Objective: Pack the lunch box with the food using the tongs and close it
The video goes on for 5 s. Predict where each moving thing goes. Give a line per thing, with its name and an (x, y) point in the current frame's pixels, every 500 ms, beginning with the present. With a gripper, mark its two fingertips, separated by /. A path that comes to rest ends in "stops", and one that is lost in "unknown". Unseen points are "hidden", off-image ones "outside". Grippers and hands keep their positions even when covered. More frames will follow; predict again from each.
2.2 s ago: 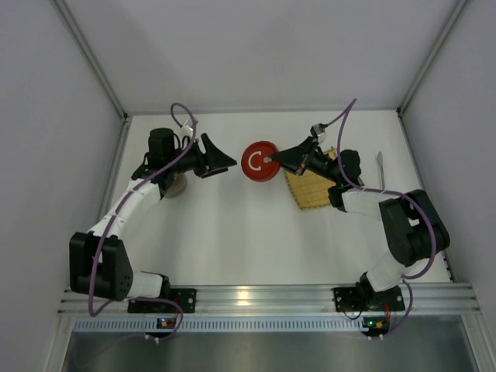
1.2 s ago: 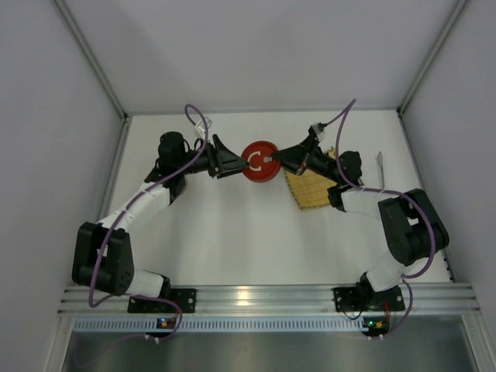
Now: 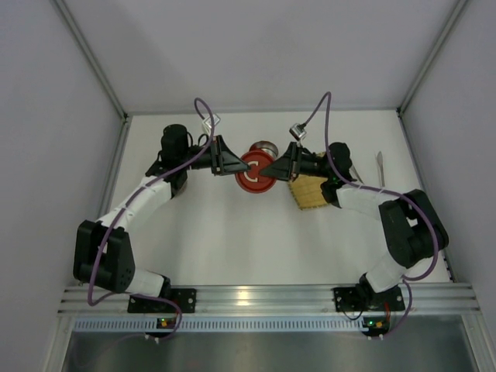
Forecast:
red round lid with white handle: (256, 171) (253, 174) (257, 175) (257, 176) (258, 176) (268, 177) (269, 174) (268, 173) (268, 167) (267, 158) (265, 157)
robot's left gripper: (250, 169)/(251, 168) (238, 160)/(243, 157) (242, 170)/(250, 169) (242, 172)/(254, 171) (247, 172)/(258, 171) (258, 175)/(261, 172) (259, 172)/(261, 169) (258, 171)/(261, 170) (259, 165)/(262, 162) (259, 151)/(263, 150) (262, 150)/(264, 149)
robot's right gripper: (259, 172)/(259, 173) (256, 174)/(256, 175) (261, 174)/(261, 175) (260, 175)/(261, 177) (258, 175)/(259, 176) (261, 170)/(262, 171) (262, 167)/(262, 167) (261, 166)/(262, 167) (262, 160)/(262, 162) (264, 148)/(263, 150) (261, 147)/(261, 149)

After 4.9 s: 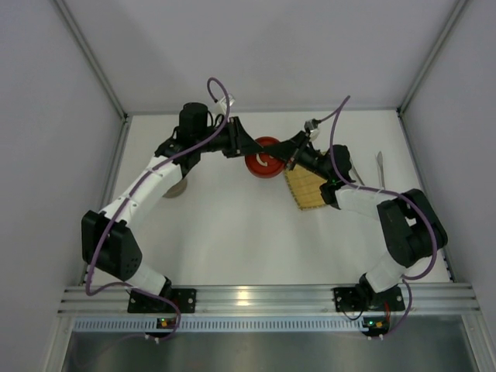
red round lid with white handle: (265, 157) (263, 157) (260, 159) (266, 166) (268, 168) (266, 167) (271, 164) (267, 154) (259, 150) (263, 152) (263, 153)
robot's left gripper: (262, 151)/(264, 150) (258, 153)/(259, 153) (255, 152)/(256, 152) (265, 160)/(266, 160) (264, 163)/(265, 163) (260, 163)/(262, 164) (267, 163)/(268, 163) (266, 150)/(266, 150) (256, 147)/(257, 147) (261, 149)/(262, 149) (262, 149)/(262, 150)
robot's right gripper: (261, 147)/(261, 149) (259, 151)/(260, 153) (271, 155)/(273, 158) (274, 163)/(281, 168) (269, 166)/(270, 167) (268, 162)/(269, 164) (268, 159)/(274, 170) (316, 147)/(325, 157) (317, 155)/(326, 164) stops

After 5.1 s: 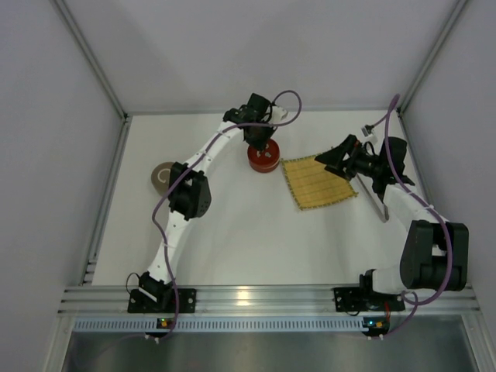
red round lid with white handle: (263, 153) (255, 164) (245, 181) (236, 196) (236, 199) (234, 198) (226, 193) stops
red round container with steel interior: (263, 157) (255, 168) (245, 186) (237, 201) (236, 204) (234, 203) (226, 198) stops
robot's left gripper: (262, 150)/(262, 150) (258, 157)/(258, 158) (236, 192)/(236, 193) (234, 197)/(234, 197) (234, 196)/(234, 196) (233, 194)/(234, 195) (216, 187)/(226, 193) (213, 176)/(216, 178) (165, 153)/(174, 154) (150, 170)/(157, 170) (153, 173)/(162, 173)
robot's right gripper: (316, 157)/(325, 167) (316, 158)/(325, 167) (316, 159)/(324, 169) (315, 162)/(324, 171) (315, 162)/(324, 171) (315, 163)/(324, 171) (315, 162)/(324, 171) (315, 162)/(324, 171) (314, 165)/(323, 172) stops

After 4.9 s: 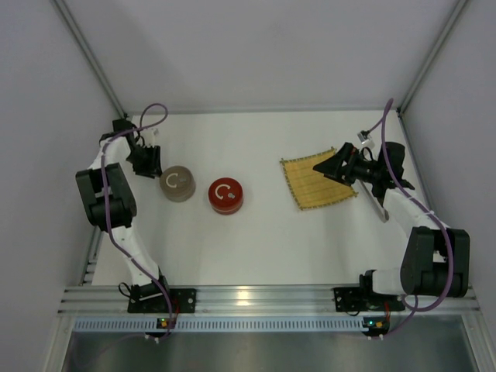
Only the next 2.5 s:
red round lid with white handle: (226, 193) (226, 193) (227, 194) (232, 195) (236, 195) (236, 195)
red round container with steel interior: (226, 198) (226, 198) (227, 198) (233, 200) stops
brown round lidded container: (177, 184) (178, 184) (183, 187) (196, 197) (201, 200) (201, 200)
robot's left gripper: (155, 177)/(163, 177) (153, 160)/(162, 160) (165, 179)/(170, 179) (182, 190)/(185, 191) (175, 192)/(193, 198) (163, 171)/(185, 174)
robot's right gripper: (314, 167)/(324, 174) (314, 167)/(324, 174) (313, 168)/(323, 175) (313, 168)/(323, 175) (313, 168)/(324, 174) (323, 168)/(343, 165)

